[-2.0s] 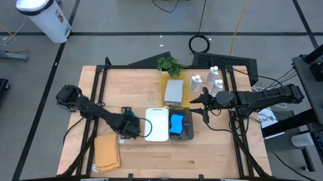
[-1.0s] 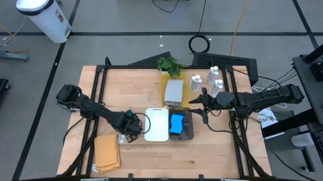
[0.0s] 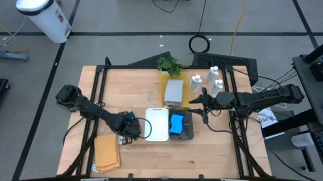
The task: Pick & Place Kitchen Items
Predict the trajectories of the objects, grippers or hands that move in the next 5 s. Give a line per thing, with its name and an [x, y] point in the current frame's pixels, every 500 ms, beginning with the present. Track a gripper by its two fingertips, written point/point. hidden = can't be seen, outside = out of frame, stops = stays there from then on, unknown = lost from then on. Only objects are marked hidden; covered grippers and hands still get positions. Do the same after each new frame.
dark green cloth: [128, 122] [127, 125] [128, 127] [129, 127] [129, 127] [129, 127] [129, 127] [129, 127] [129, 127] [129, 125] [130, 115]
robot's left gripper: [126, 127]/[127, 130] [124, 124]/[126, 126] [127, 127]/[128, 129] [130, 127]/[130, 130] [128, 125]/[128, 128] [126, 117]/[127, 119] [123, 118]/[124, 121] [120, 119]/[124, 125] [122, 122]/[125, 127] [123, 123]/[123, 123] [121, 112]/[121, 112]

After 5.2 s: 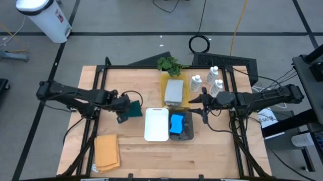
dark green cloth: [131, 109] [138, 99] [144, 103] [148, 104] [149, 104] [149, 104] [150, 104] [152, 103] [156, 101] [168, 95] [174, 96]
robot's left gripper: [124, 107]/[124, 108] [130, 98]/[130, 98] [139, 100]/[139, 101] [140, 99]/[140, 100] [142, 99]/[142, 100] [143, 100]/[143, 101] [143, 100]/[143, 100] [143, 99]/[143, 100] [143, 95]/[144, 99] [141, 94]/[142, 99] [141, 93]/[143, 97]
robot's right gripper: [188, 109]/[188, 103] [187, 108]/[187, 101] [190, 103]/[190, 96] [168, 106]/[168, 98] [147, 107]/[148, 99] [149, 102]/[149, 96] [149, 103]/[149, 99] [149, 102]/[149, 101] [156, 100]/[156, 100] [170, 90]/[170, 90] [178, 88]/[178, 88]

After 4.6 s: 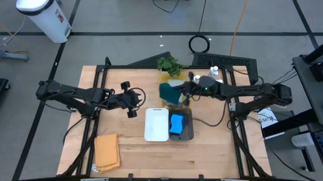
dark green cloth: [170, 94] [175, 97] [174, 96] [173, 93] [173, 88] stops
robot's right gripper: [173, 88]/[173, 88] [177, 91]/[177, 91] [176, 93]/[176, 93] [177, 83]/[177, 83] [174, 80]/[174, 80] [175, 77]/[176, 75] [174, 76]/[178, 71] [175, 77]/[176, 76] [171, 82]/[171, 82] [173, 85]/[173, 85] [171, 83]/[171, 83]

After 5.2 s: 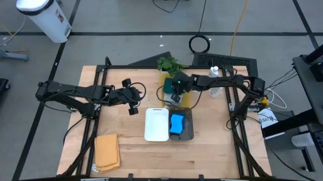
orange cloth: [107, 153] [107, 153] [107, 153] [107, 153] [107, 153] [107, 153] [107, 153] [107, 153] [107, 153] [117, 147] [124, 143]
robot's left gripper: [142, 92]/[143, 97] [142, 93]/[143, 97] [142, 93]/[143, 97] [143, 92]/[144, 97] [143, 92]/[144, 97] [143, 92]/[144, 97] [134, 106]/[134, 111] [113, 138]/[113, 142] [105, 149]/[105, 152] [117, 139]/[117, 143] [123, 132]/[124, 136]
robot's right gripper: [172, 89]/[172, 89] [176, 90]/[176, 90] [171, 88]/[171, 88] [170, 91]/[170, 91] [174, 87]/[174, 87] [177, 89]/[177, 89] [174, 87]/[174, 87] [170, 89]/[170, 89] [166, 86]/[166, 86] stops

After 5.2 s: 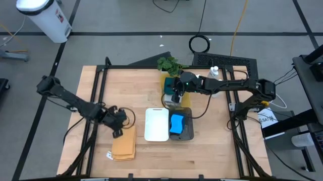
orange cloth: [124, 143] [124, 143] [124, 144] [125, 141] [129, 130] [134, 122] [137, 118] [138, 117] [139, 116] [140, 114] [142, 112]
robot's left gripper: [123, 122]/[124, 126] [118, 124]/[120, 131] [119, 128]/[120, 135] [119, 128]/[120, 129] [124, 114]/[124, 114] [130, 107]/[130, 108] [132, 108]/[132, 108] [133, 107]/[133, 108] [135, 106]/[135, 106] [135, 103]/[135, 103] [136, 103]/[136, 104]
robot's right gripper: [166, 86]/[166, 86] [166, 86]/[166, 86] [166, 86]/[166, 86] [166, 86]/[166, 86] [166, 85]/[166, 85] [160, 91]/[161, 87] [148, 107]/[148, 95] [139, 112]/[139, 102] [140, 110]/[140, 100] [140, 107]/[141, 101] [141, 103]/[142, 102]

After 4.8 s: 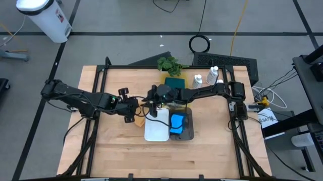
orange cloth: [141, 114] [144, 108] [151, 103] [164, 98] [172, 95] [172, 95] [172, 94] [172, 93] [172, 92] [173, 91] [173, 89]
robot's left gripper: [135, 103]/[135, 103] [137, 107]/[137, 109] stops
robot's right gripper: [141, 104]/[141, 101] [143, 102]/[143, 102] [155, 97]/[155, 97] [174, 92]/[174, 92] [175, 86]/[175, 86] [174, 86]/[174, 86] [172, 93]/[172, 93] [174, 96]/[174, 96] [172, 82]/[172, 82] [172, 78]/[172, 78] [173, 75]/[173, 73]

